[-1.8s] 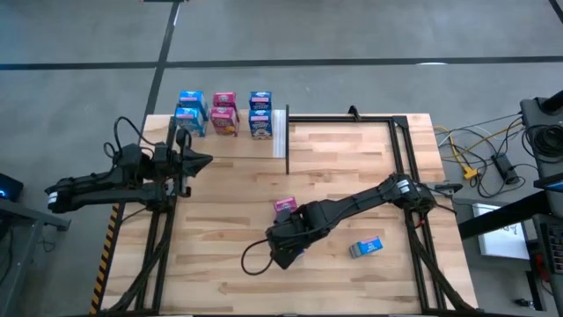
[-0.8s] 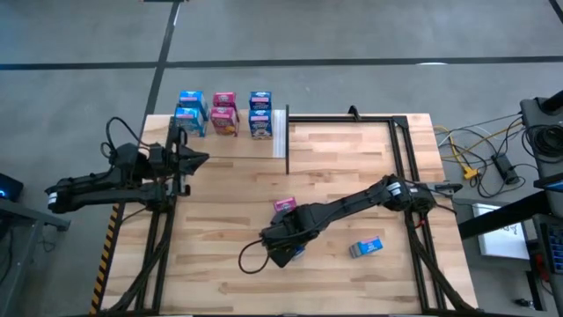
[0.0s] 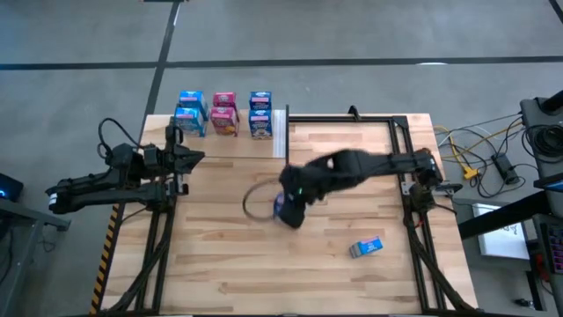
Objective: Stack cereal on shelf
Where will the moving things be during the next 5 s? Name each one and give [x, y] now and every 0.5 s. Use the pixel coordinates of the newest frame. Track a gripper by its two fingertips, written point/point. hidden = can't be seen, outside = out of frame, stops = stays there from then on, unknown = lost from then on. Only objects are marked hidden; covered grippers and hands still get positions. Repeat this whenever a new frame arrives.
dark blue cereal box: [283, 205] [274, 157] [270, 147] [266, 138] [265, 137] [265, 137] [264, 137] [263, 137] stops
robot's left gripper: [204, 153]/[204, 153] [204, 153]/[204, 153] [205, 153]/[205, 153] [206, 153]/[206, 153] [206, 153]/[206, 153] [215, 154]/[215, 154] [225, 146]/[225, 146] stops
robot's right gripper: [284, 210]/[289, 202] [275, 158]/[279, 149] [269, 144]/[271, 134] [266, 145]/[267, 134] [264, 142]/[265, 130] [266, 138]/[268, 126] [277, 137]/[279, 129] [282, 135]/[282, 135] [275, 133]/[275, 133] [272, 135]/[272, 135] [276, 138]/[276, 138]

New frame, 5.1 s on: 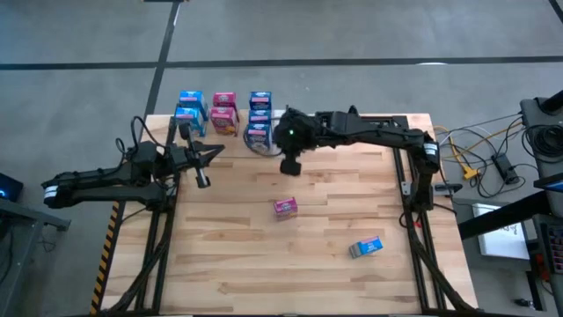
robot's left gripper: [224, 146]/[224, 146] [232, 146]/[232, 146] [240, 138]/[240, 138] [243, 138]/[243, 138] [246, 135]/[246, 135] stops
robot's right gripper: [278, 145]/[278, 145] [285, 188]/[285, 188] [287, 193]/[287, 193] [287, 193]/[287, 193] [287, 193]/[287, 193] [287, 193]/[287, 193] [287, 193]/[287, 193] [287, 193]/[287, 193] [284, 191]/[284, 190] [282, 189]/[282, 189] [282, 184]/[282, 184]

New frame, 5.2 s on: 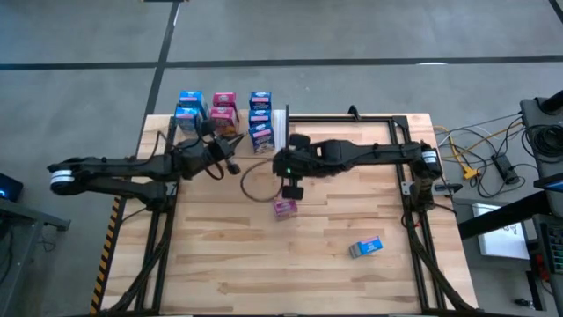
robot's left gripper: [244, 134]/[244, 134] [248, 145]/[248, 145] [250, 138]/[250, 138] [248, 136]/[248, 136] [241, 136]/[241, 136] [248, 171]/[248, 171] [257, 185]/[257, 187] [264, 187]/[267, 201] [278, 191]/[281, 208] [285, 195]/[288, 212] [286, 202]/[288, 213]
robot's right gripper: [283, 168]/[283, 168] [278, 136]/[278, 136] [276, 138]/[276, 138] [273, 143]/[273, 142] [279, 146]/[279, 146] [291, 178]/[291, 178] [298, 182]/[298, 182] [309, 176]/[309, 176] stops

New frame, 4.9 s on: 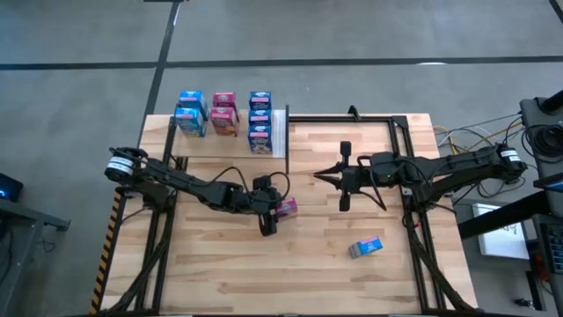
pink cereal box: [286, 209] [280, 207] [263, 194] [239, 172] [223, 154] [222, 145] [223, 142] [223, 141] stops
robot's left gripper: [286, 201]/[288, 214] [285, 204]/[286, 211] [254, 194]/[252, 203] [228, 164]/[228, 173] [224, 148]/[224, 157] [220, 140]/[220, 148] [223, 136]/[223, 144] [222, 131]/[223, 142] stops

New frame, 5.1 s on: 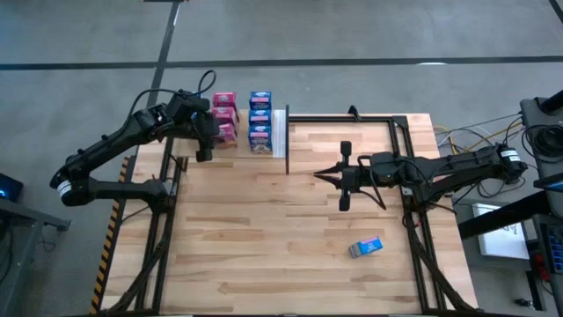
robot's left gripper: [223, 128]/[224, 140] [221, 124]/[223, 140] [218, 126]/[219, 140] [205, 127]/[207, 131] [204, 127]/[204, 128] [200, 123]/[200, 124] [203, 125]/[204, 126] [206, 127]/[206, 128] [206, 130]/[206, 131] [211, 141]/[211, 141] [236, 179]/[236, 179]
robot's right gripper: [313, 175]/[313, 175] [313, 175]/[313, 175] [313, 175]/[313, 175] [313, 175]/[313, 175] [313, 175]/[313, 175] [313, 175]/[313, 175] [313, 175]/[313, 175] [313, 175]/[313, 175] [313, 175]/[313, 175] [313, 175]/[313, 175] [316, 194]/[316, 193]

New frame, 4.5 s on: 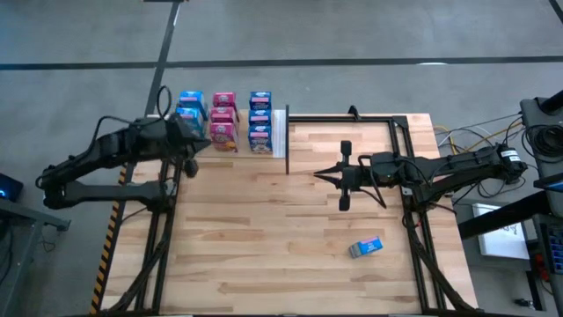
light blue cereal box: [366, 247] [366, 247] [366, 247] [366, 247] hidden hidden hidden hidden hidden [320, 232] [294, 217]
robot's left gripper: [211, 141]/[211, 141] [236, 179]/[236, 179] [240, 186]/[240, 186] [248, 199]/[248, 199] [246, 198]/[246, 198] [245, 197]/[245, 197] [245, 197]/[245, 197] [245, 197]/[245, 197] [245, 197]/[245, 197] [248, 198]/[248, 198] [259, 205]/[259, 205]
robot's right gripper: [313, 175]/[313, 175] [316, 194]/[316, 193] [332, 227]/[332, 227] [357, 239]/[357, 239] [360, 243]/[360, 232] [376, 256]/[376, 239] [374, 253]/[373, 236] [371, 255]/[371, 238] [365, 255]/[364, 243] [352, 249]/[351, 241] [301, 223]/[300, 215]

